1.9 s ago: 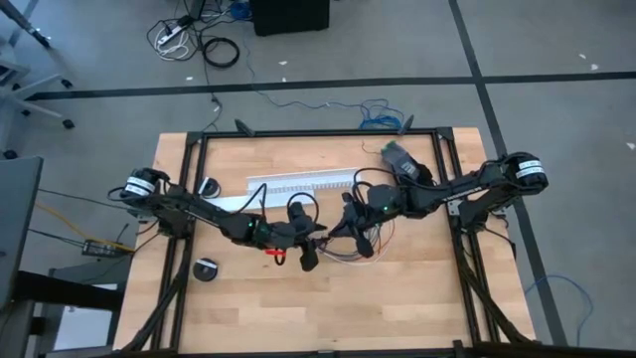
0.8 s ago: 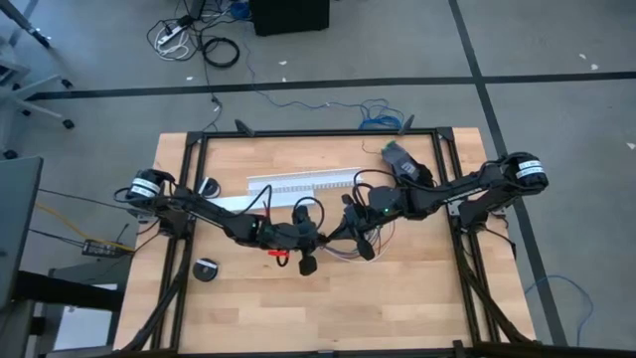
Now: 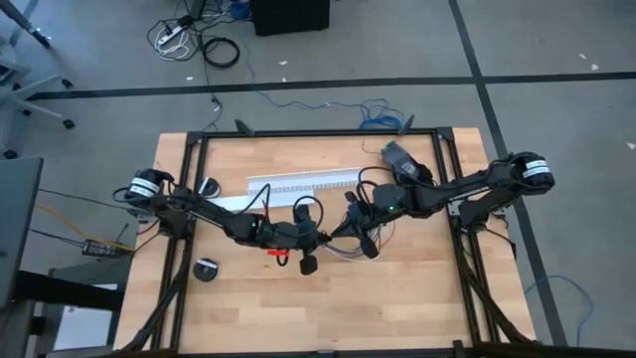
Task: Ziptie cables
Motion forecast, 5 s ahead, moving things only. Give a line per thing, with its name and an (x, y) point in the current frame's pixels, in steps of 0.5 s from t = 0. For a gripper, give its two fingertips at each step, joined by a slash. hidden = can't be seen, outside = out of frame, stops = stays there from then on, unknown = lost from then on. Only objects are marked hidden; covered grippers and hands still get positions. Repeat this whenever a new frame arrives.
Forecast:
robot's left gripper: (331, 239)/(331, 239) (331, 239)/(331, 239) (328, 240)/(328, 241) (329, 238)/(329, 241) (329, 240)/(329, 242) (329, 240)/(330, 242) (329, 241)/(330, 243) (318, 245)/(318, 247) (313, 239)/(312, 241) (316, 238)/(314, 245) (311, 237)/(309, 246)
robot's right gripper: (331, 236)/(331, 236) (329, 234)/(329, 234) (329, 231)/(329, 231) (332, 229)/(332, 229) (334, 229)/(334, 229) (339, 229)/(339, 229) (341, 233)/(341, 233) (344, 236)/(344, 236) (344, 239)/(344, 239) stops

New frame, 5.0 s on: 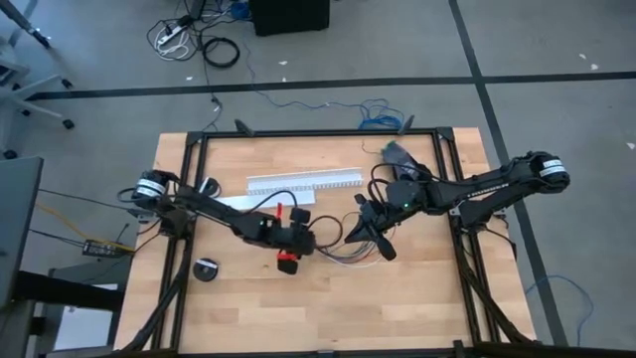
multicolored wire bundle: (355, 251) (354, 252) (352, 249) (348, 245) (343, 242) stops
black zip tie: (333, 250) (333, 252) (335, 251) (335, 249) (335, 247) (337, 248) (345, 247) stops
robot's left gripper: (311, 237)/(309, 246) (310, 238)/(307, 246) (306, 239)/(306, 239) (297, 240)/(297, 240) (284, 244)/(284, 244) (280, 247)/(280, 247) (277, 252)/(276, 252) (277, 256)/(277, 256) (281, 250)/(280, 257) (308, 260)/(306, 271) (340, 250)/(341, 261)
robot's right gripper: (345, 241)/(345, 241) (345, 242)/(345, 242) (345, 242)/(345, 242) (347, 240)/(347, 240) (348, 239)/(348, 239) (354, 241)/(354, 241) (360, 243)/(360, 243) (365, 249)/(365, 249) (365, 249)/(365, 249) (365, 248)/(365, 248) (359, 245)/(359, 245)

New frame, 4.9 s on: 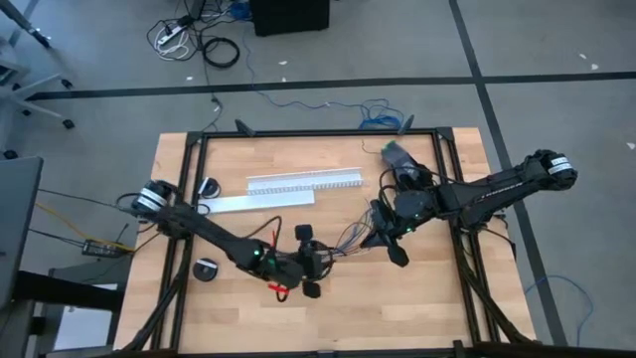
black zip tie: (346, 251) (347, 251) (347, 250) (347, 250) (348, 250) (349, 249) (353, 246) (355, 243) stops
robot's left gripper: (334, 248)/(335, 259) (346, 244)/(349, 254) (350, 247)/(353, 257) (350, 242)/(353, 251) (351, 244)/(352, 250) (350, 246)/(351, 247) (349, 247)/(349, 247) stops
robot's right gripper: (361, 246)/(361, 246) (360, 245)/(360, 245) (359, 243)/(359, 243) (358, 242)/(358, 242) (357, 242)/(357, 242) (357, 242)/(357, 242) (358, 238)/(358, 238) (363, 235)/(363, 235) (364, 231)/(364, 231) stops

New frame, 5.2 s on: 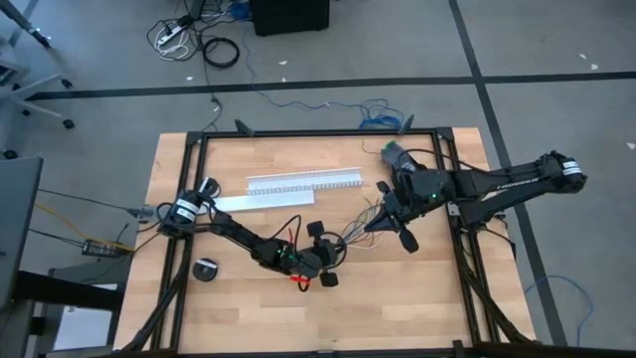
black zip tie: (358, 241) (360, 239) (362, 239) (363, 239) (359, 246) (354, 251) (352, 252) (351, 252) (352, 252) (351, 253) (344, 245)
robot's left gripper: (345, 245)/(346, 246) (344, 245)/(344, 245) (343, 244)/(343, 245) (342, 246)/(342, 246) (346, 242)/(347, 247) (334, 237)/(336, 245) (329, 249)/(330, 257) (319, 249)/(319, 257) (314, 252)/(315, 260) (315, 258)/(315, 258) (313, 249)/(313, 249)
robot's right gripper: (366, 230)/(366, 230) (366, 226)/(366, 226) (368, 224)/(368, 224) (367, 220)/(367, 220) (368, 228)/(368, 228) (360, 232)/(360, 232) (359, 232)/(359, 232) (359, 233)/(359, 233) (359, 233)/(359, 233) (359, 231)/(359, 231) (354, 222)/(353, 218)

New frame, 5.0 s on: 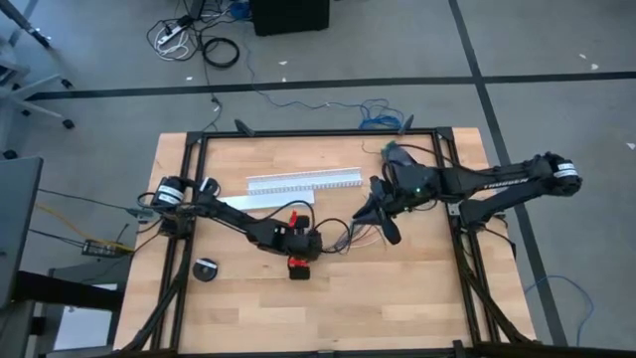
multicolored wire bundle: (340, 241) (344, 222) (336, 202) (334, 196) (331, 191) (332, 186) (333, 184) (332, 178) (332, 172) (333, 164) (332, 170)
black zip tie: (344, 245) (327, 241) (329, 242) (325, 237) (321, 232) (322, 225) (324, 224) (323, 218) (322, 210) (323, 201) (330, 209)
robot's left gripper: (313, 249)/(313, 249) (302, 224)/(302, 224) (301, 194)/(301, 194) (301, 180)/(301, 180) (302, 178)/(302, 178) (303, 174)/(303, 174) (307, 173)/(307, 173) (309, 169)/(309, 169) (304, 164)/(304, 164) (299, 163)/(299, 163) (298, 174)/(298, 174)
robot's right gripper: (354, 222)/(353, 218) (367, 197)/(367, 189) (378, 175)/(379, 167) (346, 191)/(348, 183) (331, 191)/(332, 183) (335, 188)/(336, 179) (333, 185)/(334, 174) (326, 188)/(326, 178) (332, 170)/(332, 169) (339, 163)/(340, 163) (338, 172)/(338, 171)

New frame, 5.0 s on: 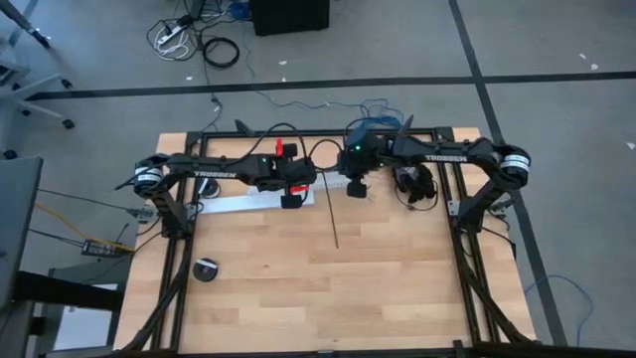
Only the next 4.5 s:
black zip tie: (330, 209) (325, 211) (331, 208) (338, 203) (342, 206) (332, 207) (323, 208) (317, 210) stops
robot's left gripper: (298, 174)/(298, 174) (299, 173)/(299, 173) (302, 173)/(302, 173) (304, 173)/(304, 173) (306, 174)/(306, 174) (293, 174)/(293, 174) (287, 174)/(287, 174) (282, 174)/(282, 174) (283, 179)/(283, 180) (281, 172)/(282, 177)
robot's right gripper: (338, 172)/(338, 171) (336, 174)/(337, 172) (347, 169)/(347, 169) (351, 164)/(351, 164) (352, 166)/(352, 166) (336, 162)/(336, 162) (332, 165)/(332, 165) stops

